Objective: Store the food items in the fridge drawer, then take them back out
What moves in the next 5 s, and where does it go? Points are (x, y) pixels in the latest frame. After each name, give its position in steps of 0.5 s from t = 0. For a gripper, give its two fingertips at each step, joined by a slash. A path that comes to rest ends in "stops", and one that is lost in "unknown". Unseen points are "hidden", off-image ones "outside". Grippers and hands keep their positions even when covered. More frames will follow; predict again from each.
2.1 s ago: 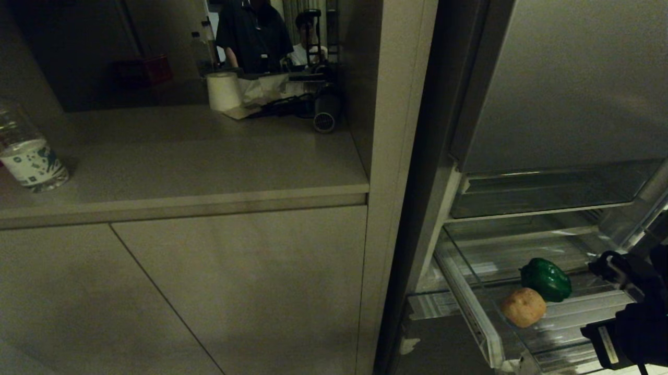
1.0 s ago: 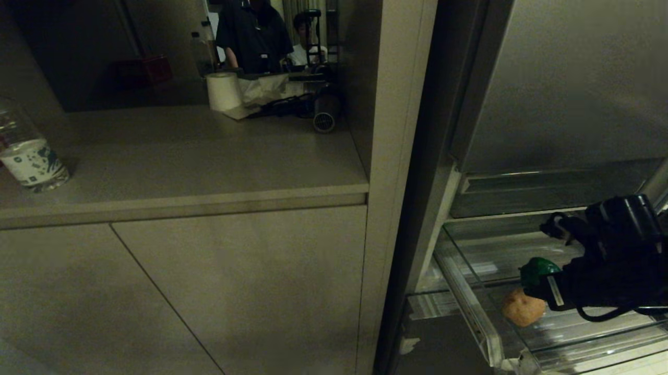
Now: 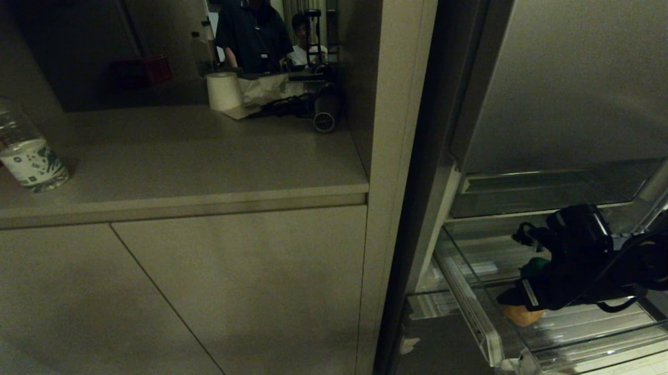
brown potato: (523, 307) (523, 307) (523, 307) (523, 307) (523, 307) (523, 307) (522, 307) (524, 307) (533, 307) (551, 306) (575, 305)
right gripper: (497, 300)/(533, 283) (494, 302)/(533, 288) (494, 304)/(533, 292) (493, 303)/(533, 293) (493, 302)/(533, 294) (492, 301)/(533, 294) (493, 301)/(532, 294) (496, 303)/(534, 294) (502, 305)/(543, 293) (518, 306)/(559, 292) (538, 303)/(583, 289)

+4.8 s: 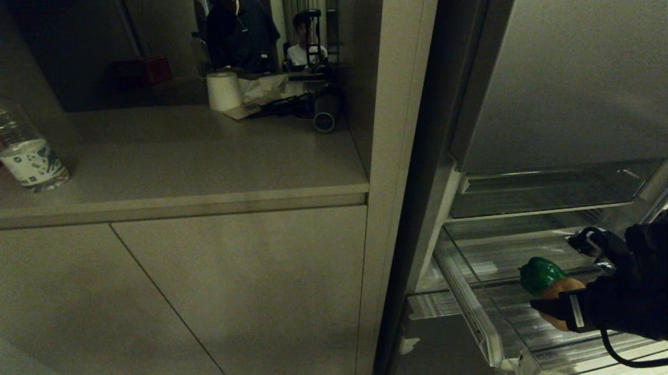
brown potato: (565, 304) (593, 305) (636, 302) hidden hidden hidden hidden hidden hidden hidden hidden
green bell pepper: (545, 279) (545, 279) (545, 279) (545, 279) (545, 279) (545, 279) (545, 279) (545, 279) (520, 271) (438, 257) (346, 242)
right gripper: (529, 303)/(572, 289) (552, 303)/(600, 288) (593, 296)/(642, 284) outside outside outside outside outside outside outside outside

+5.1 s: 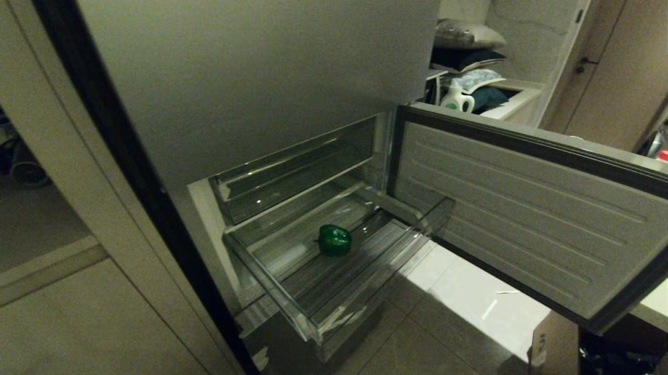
green bell pepper: (334, 240) (309, 243) (283, 247) (260, 250) stops

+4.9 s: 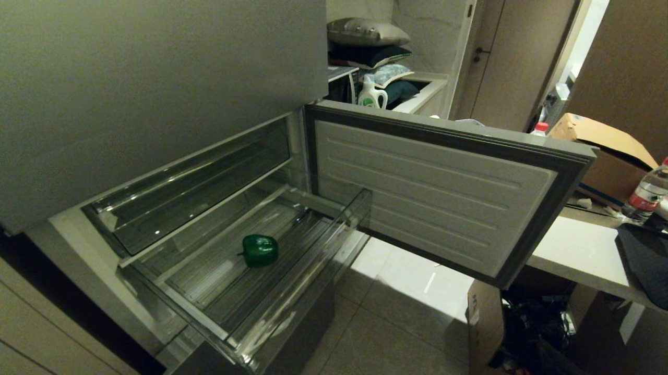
green bell pepper: (260, 250) (260, 250) (260, 250) (260, 250) (260, 250) (260, 250) (260, 250) (260, 250) (253, 252) (329, 240) (412, 243)

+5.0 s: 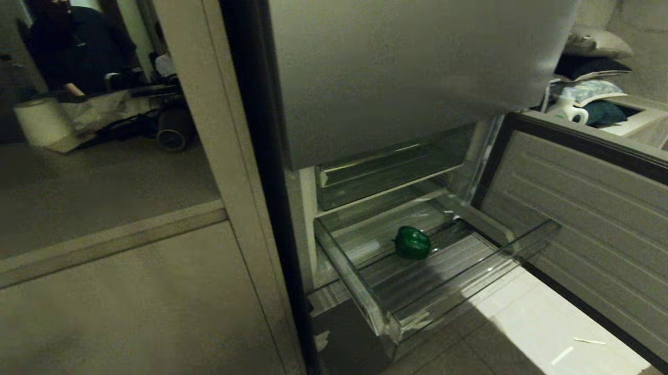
green bell pepper: (412, 243) (470, 254) (476, 254) stops
right gripper: outside outside (645, 320)/(651, 316) (559, 235)/(565, 233) (504, 236)/(510, 234) (478, 247)/(490, 243) (463, 247)/(493, 239) (455, 249)/(489, 239) (452, 251)/(487, 240) stops

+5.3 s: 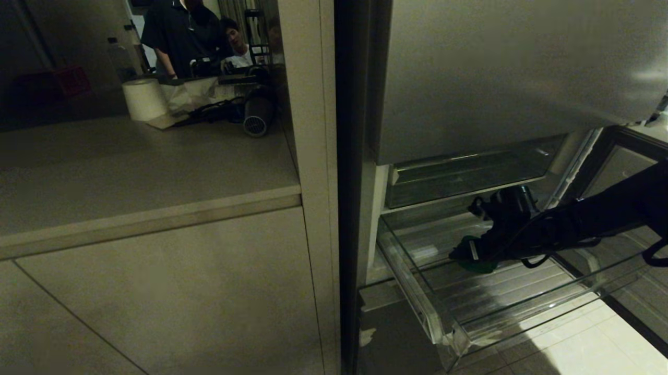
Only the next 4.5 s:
green bell pepper: (476, 254) (477, 254) (487, 245) (510, 242) (571, 246) hidden hidden hidden hidden hidden
right gripper: (449, 256)/(486, 245) (453, 256)/(485, 244) (461, 247)/(494, 236) (480, 244)/(516, 232) (532, 246)/(574, 232) outside outside outside outside outside

